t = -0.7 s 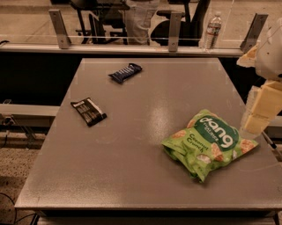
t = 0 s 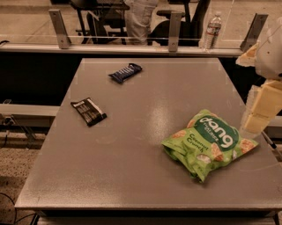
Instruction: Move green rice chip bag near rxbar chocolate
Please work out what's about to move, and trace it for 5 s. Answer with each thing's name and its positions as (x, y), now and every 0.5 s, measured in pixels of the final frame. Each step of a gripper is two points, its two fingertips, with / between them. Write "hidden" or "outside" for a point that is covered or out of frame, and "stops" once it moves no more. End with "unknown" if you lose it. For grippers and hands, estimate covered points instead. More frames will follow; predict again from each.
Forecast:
green rice chip bag: (208, 144) (208, 144) (208, 144) (208, 144) (208, 144) (208, 144) (203, 142) (180, 126) (159, 114) (141, 105) (133, 103)
robot gripper: (236, 62)/(245, 135) (221, 76)/(244, 147) (206, 90)/(243, 158) (194, 104)/(239, 165) (191, 119)/(230, 165) (188, 130)/(223, 164) (189, 132)/(207, 149) (172, 115)/(183, 129) (154, 104)/(161, 115) (138, 96)/(143, 106) (130, 92)/(134, 103)

